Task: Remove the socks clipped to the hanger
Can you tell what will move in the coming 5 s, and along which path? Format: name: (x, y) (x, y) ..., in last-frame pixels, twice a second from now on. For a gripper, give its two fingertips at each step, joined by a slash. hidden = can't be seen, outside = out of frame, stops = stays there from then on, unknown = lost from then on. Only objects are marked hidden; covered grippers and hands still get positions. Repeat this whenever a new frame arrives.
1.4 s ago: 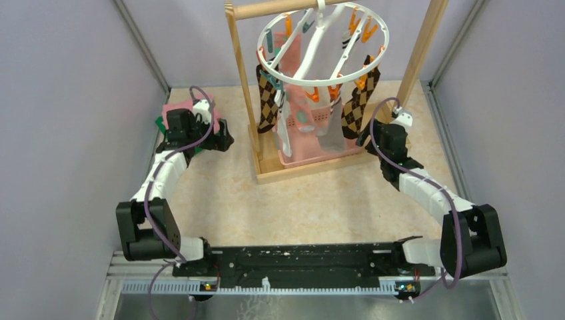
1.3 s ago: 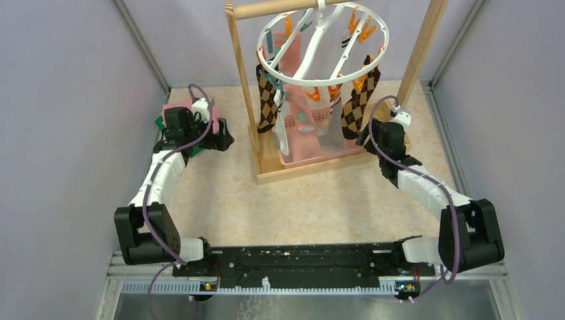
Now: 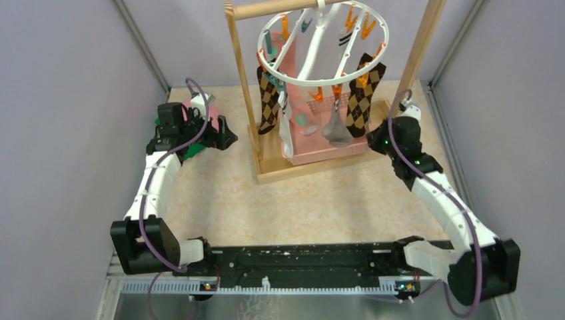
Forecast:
pink plastic basket: (325, 132) (326, 163) (326, 174) (325, 182) (322, 191) (321, 194) (321, 194) (321, 194) (320, 192) (315, 187) (297, 177)
grey sock with brown striped cuff: (337, 124) (334, 128) (336, 126) (336, 125) (335, 125) (336, 126) (336, 126) (335, 126) (336, 126) (335, 122) (322, 107)
white sock with black stripes: (286, 126) (283, 125) (287, 127) (288, 128) (286, 126) (284, 126) (285, 126) (286, 126) (284, 125) (284, 120) (277, 102)
white round clip hanger: (323, 44) (323, 44) (324, 44) (324, 44) (323, 44) (323, 44) (323, 44) (323, 44) (323, 43) (323, 40) (323, 32)
robot's right gripper: (368, 135)/(370, 135) (374, 173)/(375, 173) (373, 186)/(374, 186) (373, 199)/(375, 200) (369, 204)/(370, 205) (350, 197)/(375, 203) (322, 201)/(351, 196) (300, 198)/(301, 198) (283, 187)/(283, 186) (279, 174)/(279, 174) (269, 156)/(269, 156)

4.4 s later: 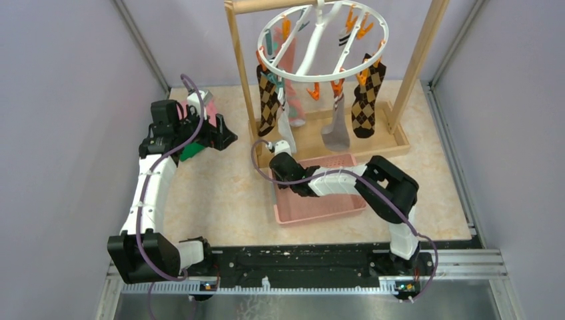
pink plastic basket: (318, 188) (298, 178) (292, 173) stops
grey sock with brown striped cuff: (336, 125) (324, 109) (313, 103) (310, 100) (313, 101) (314, 104) (313, 106) (313, 105) (314, 104) (311, 106) (312, 110)
white sock with black stripes: (285, 123) (278, 105) (273, 92) (267, 90) (269, 91) stops
white round clip hanger: (323, 42) (323, 32) stops
robot's left gripper: (217, 129)/(236, 136) (216, 128)/(235, 135) (215, 123)/(235, 131) (216, 117)/(235, 126) (247, 114)/(262, 128) (268, 117)/(282, 130) (289, 120)/(300, 137) (297, 119)/(308, 135) (308, 123)/(310, 126) (308, 124)/(308, 124) (294, 119)/(307, 133)
robot's right gripper: (280, 176)/(280, 176) (270, 158)/(270, 158) (268, 160)/(280, 155) (280, 155)/(303, 146) (304, 118)/(330, 110) (299, 107)/(323, 101) (295, 71)/(321, 67) (298, 74)/(320, 72) (301, 67)/(318, 66) (306, 66)/(310, 66) (317, 65)/(320, 65)

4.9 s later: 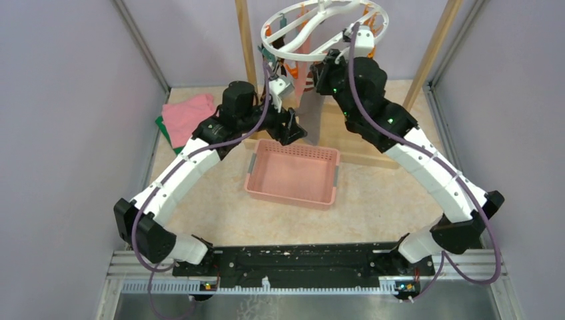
grey sock with brown striped cuff: (311, 110) (317, 117) (329, 98) (311, 113) (308, 111) (316, 117) (311, 123) stops
white sock with black stripes: (272, 92) (273, 93) (274, 95) (279, 104) (279, 97) (271, 98) (276, 95) (274, 92) (274, 90) (270, 90) (275, 92)
robot's left gripper: (295, 120)/(307, 133) (296, 115)/(307, 132) (292, 114)/(303, 128) (302, 94)/(314, 114) (308, 88)/(320, 103) (305, 81)/(318, 97) (308, 76)/(321, 90) (309, 74)/(321, 84) (303, 76)/(317, 84) (307, 75)/(318, 82) (311, 76)/(320, 82)
robot's right gripper: (314, 66)/(317, 66) (310, 74)/(329, 73) (321, 92)/(347, 93) (318, 114)/(341, 111) (308, 113)/(311, 112) (309, 120)/(310, 119) (308, 129)/(309, 129) stops

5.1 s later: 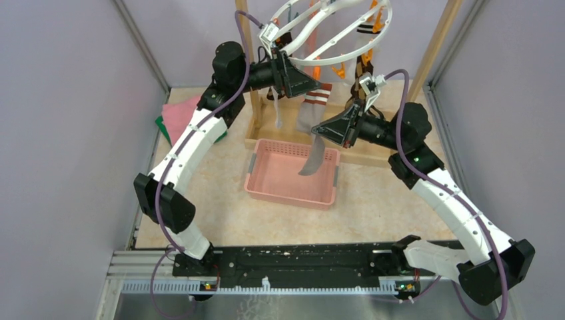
robot's left gripper: (312, 78)/(321, 83) (309, 83)/(317, 87) (307, 83)/(314, 88) (302, 82)/(310, 89) (303, 82)/(312, 92) (286, 98)/(296, 113) (287, 118)/(297, 132) (302, 119)/(307, 131) (305, 123)/(305, 123) stops
robot's right gripper: (312, 128)/(312, 127) (315, 126)/(315, 126) (315, 126)/(316, 126) (318, 123)/(318, 123) (308, 120)/(308, 120) (308, 122)/(308, 122) (314, 129)/(314, 129) (313, 130)/(313, 130) (311, 124)/(313, 121) (301, 89)/(307, 85) (298, 95)/(306, 92)

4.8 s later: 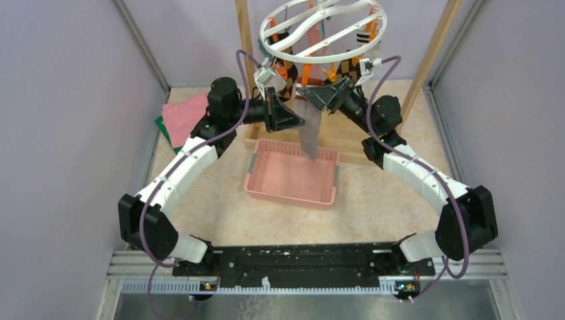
grey sock with brown striped cuff: (308, 119) (310, 118) (309, 121) (310, 120) (304, 130) (295, 151) (290, 171) stops
white sock with black stripes: (267, 91) (264, 89) (264, 89) (266, 92) (266, 92) (271, 94) (281, 99) (291, 106) (291, 107) (288, 104) (302, 109)
robot's left gripper: (305, 121)/(305, 121) (305, 120)/(305, 120) (307, 123)/(307, 123) (307, 123)/(307, 123) (305, 125)/(305, 125) (289, 131)/(300, 148) (265, 104)/(285, 123) (267, 87)/(284, 102) (270, 84)/(281, 94) (255, 79)/(275, 94) (249, 88)/(267, 101)
robot's right gripper: (299, 89)/(306, 87) (298, 92)/(311, 86) (285, 73)/(300, 69) (296, 63)/(303, 62) (301, 59)/(302, 58) (308, 64)/(309, 64) (328, 66)/(329, 66) (347, 69)/(359, 71) (310, 127)/(327, 123) (277, 106)/(282, 105) (301, 106)/(301, 106)

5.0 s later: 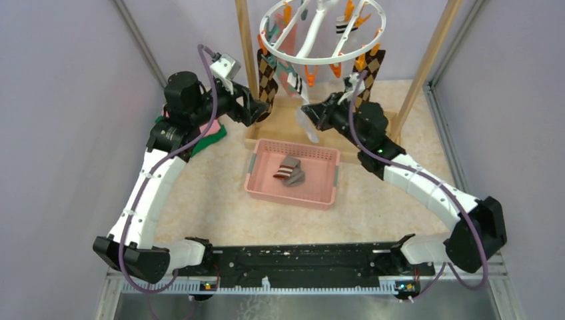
white sock with black stripes: (304, 110) (307, 141) (300, 134) (298, 130) (300, 127) (304, 130) (306, 126) (306, 125) (301, 136) (289, 174) (293, 177)
robot's left gripper: (251, 91)/(269, 105) (276, 128)/(285, 144) (291, 133)/(296, 147) (295, 133)/(299, 147) (300, 140)/(300, 140) (305, 144)/(305, 144) (306, 139)/(306, 139) (306, 137)/(306, 137) (297, 149)/(297, 149) (288, 136)/(301, 155) (259, 111)/(278, 125)
robot's right gripper: (303, 106)/(303, 106) (312, 136)/(312, 136) (302, 132)/(302, 132) (298, 127)/(298, 127) (296, 114)/(305, 111) (296, 96)/(317, 89) (293, 76)/(310, 70) (302, 72)/(305, 71) (305, 70)/(309, 70) (310, 70)/(314, 69) (326, 67)/(330, 67)

